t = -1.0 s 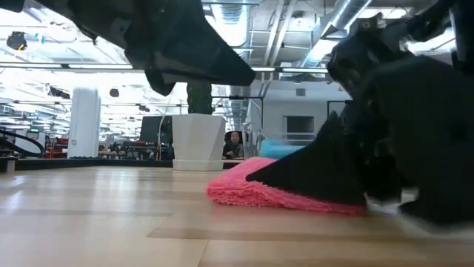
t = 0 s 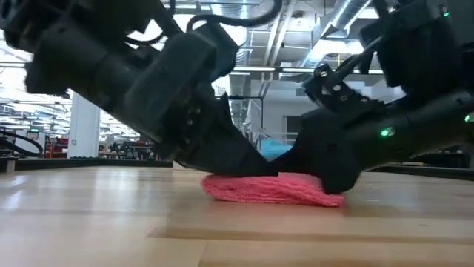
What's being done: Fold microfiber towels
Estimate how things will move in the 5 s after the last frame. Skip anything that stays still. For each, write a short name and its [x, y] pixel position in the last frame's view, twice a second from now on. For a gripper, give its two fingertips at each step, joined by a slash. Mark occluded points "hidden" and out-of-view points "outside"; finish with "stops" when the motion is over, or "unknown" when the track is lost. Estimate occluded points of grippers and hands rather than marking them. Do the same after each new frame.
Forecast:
pink microfiber towel: [274, 185] [278, 184] [280, 183] [280, 183] [280, 182] [277, 181] [277, 159] [278, 131] [284, 121] [283, 124] [276, 123]
robot's left gripper: [276, 177]/[276, 177] [274, 75]/[274, 75] [282, 166]/[282, 166] [277, 145]/[277, 145] [221, 74]/[221, 74] [195, 72]/[195, 72] [177, 72]/[176, 72] [167, 72]/[167, 72] [166, 75]/[166, 75] [173, 77]/[173, 77] [174, 78]/[174, 78]
robot's right gripper: [257, 181]/[258, 180] [314, 87]/[314, 89] [355, 107]/[354, 109] [318, 114]/[315, 118] [279, 169]/[276, 171] [277, 194]/[276, 192] [259, 133]/[259, 133] [267, 73]/[267, 74] [294, 114]/[294, 114] [291, 92]/[292, 93] [278, 105]/[279, 106]

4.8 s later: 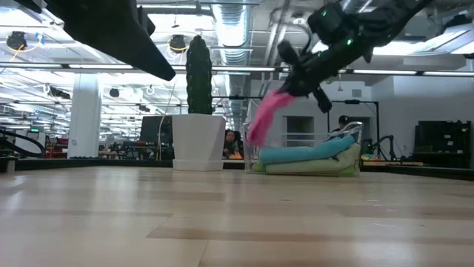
pink microfiber towel: [267, 116] [289, 132] [299, 139] stops
robot's left gripper: [174, 78]/[174, 78] [174, 78]/[174, 78] [176, 75]/[176, 75] [186, 56]/[186, 56] outside [126, 35]/[126, 35] [117, 59]/[117, 59] [117, 66]/[117, 66] stops
robot's right gripper: [274, 96]/[275, 97] [299, 115]/[300, 116] [317, 135]/[325, 138] [307, 84]/[317, 92] outside [374, 15]/[370, 25] [366, 42]/[364, 52] [365, 52]/[362, 61] stops

